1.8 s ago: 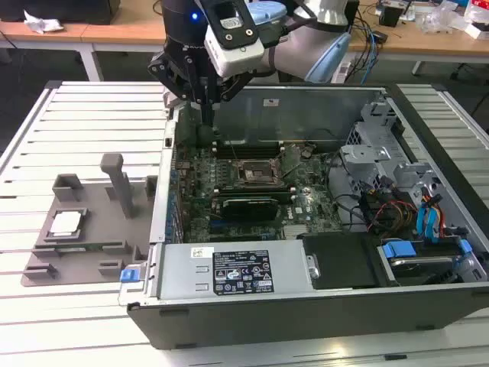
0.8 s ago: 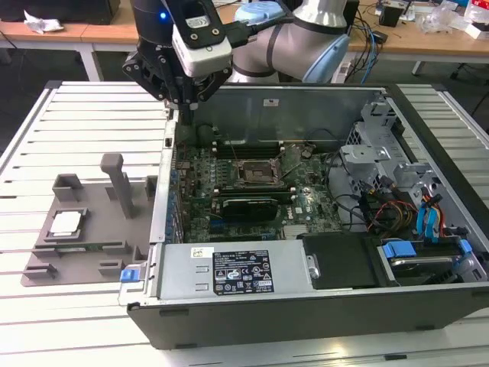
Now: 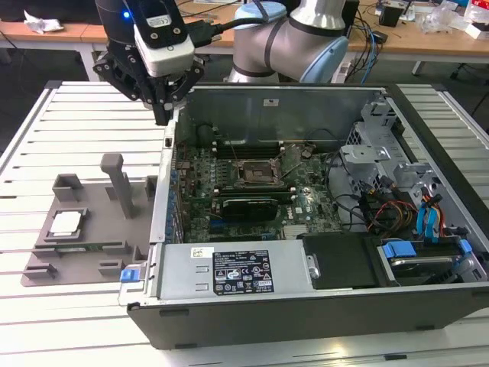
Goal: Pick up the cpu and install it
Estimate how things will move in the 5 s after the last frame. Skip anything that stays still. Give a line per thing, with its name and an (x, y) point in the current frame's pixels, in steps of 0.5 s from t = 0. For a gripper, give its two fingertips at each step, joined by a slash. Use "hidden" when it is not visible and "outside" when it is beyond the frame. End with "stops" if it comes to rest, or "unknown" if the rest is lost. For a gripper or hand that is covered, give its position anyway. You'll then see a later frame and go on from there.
gripper: (165, 128)/(164, 128) (152, 128)/(151, 128) (144, 128)/(144, 128) (135, 128)/(134, 128) (125, 128)/(125, 128) (116, 128)/(115, 128) (108, 128)/(107, 128) (101, 128)/(100, 128) (92, 128)/(92, 128) (82, 128)/(82, 128) (72, 128)/(72, 128)

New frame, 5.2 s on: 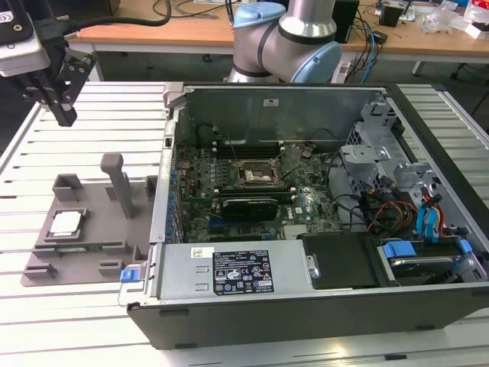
gripper: (68, 128)/(67, 128) (60, 128)/(60, 128) (51, 128)/(51, 128) (46, 128)/(45, 128) (41, 128)/(40, 128) (31, 128)/(31, 128) (19, 128)/(19, 128) (15, 128)/(15, 128) (15, 128)/(14, 128) (15, 128)/(14, 128) (12, 132)/(12, 132)

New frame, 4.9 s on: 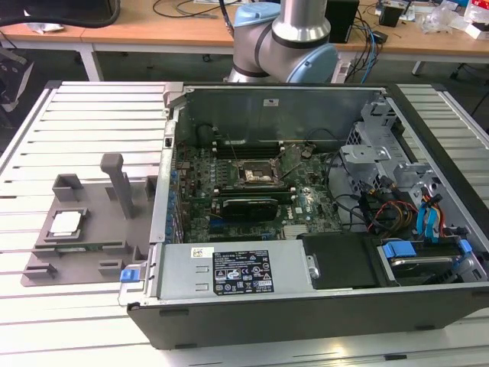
gripper: (14, 130)/(13, 130) (10, 136)/(10, 136) (13, 136)/(7, 136) (30, 133)/outside (31, 134)/outside (34, 140)/outside (36, 143)/outside (37, 145)/outside (39, 148)/outside (40, 150)/outside (42, 152)/(0, 151)

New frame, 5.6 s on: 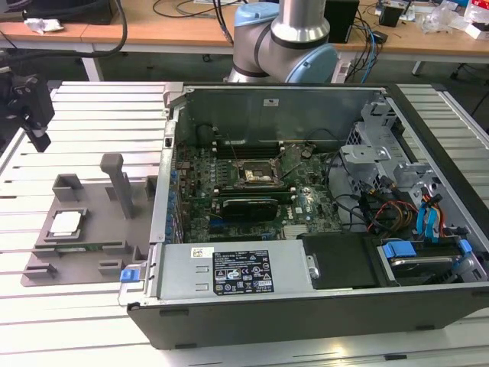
gripper: (43, 154)/(2, 153) (45, 157)/(4, 156) (47, 161)/(7, 160) (49, 164)/(9, 163) (51, 167)/(12, 166) (53, 169)/(13, 171) (56, 172)/(16, 174) (57, 174)/(17, 176) (58, 176)/(19, 178) (60, 179)/(21, 181) (61, 182)/(23, 183)

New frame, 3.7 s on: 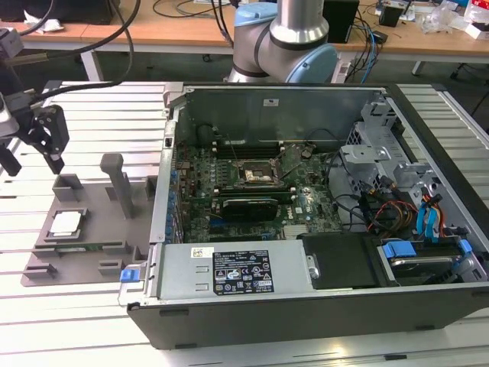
gripper: (57, 175)/(18, 177) (59, 178)/(20, 179) (60, 180)/(22, 182) (63, 183)/(24, 185) (64, 186)/(26, 187) (66, 189)/(29, 190) (68, 192)/(31, 193) (69, 194)/(33, 196) (71, 196)/(34, 198) (72, 199)/(37, 201) (74, 202)/(39, 203)

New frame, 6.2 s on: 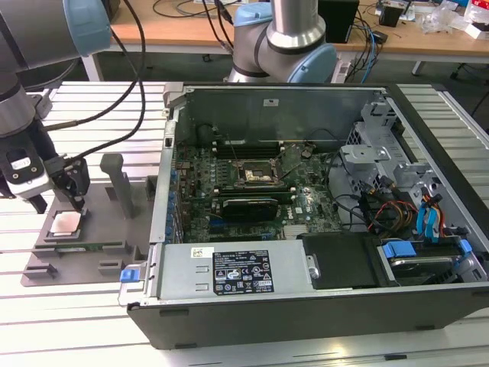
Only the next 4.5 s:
gripper: (79, 212)/(45, 214) (78, 223)/(44, 224) (80, 225)/(47, 227) (82, 227)/(48, 229) (83, 228)/(50, 230) (85, 229)/(52, 230) (85, 229)/(52, 231) (82, 230)/(56, 231) stops

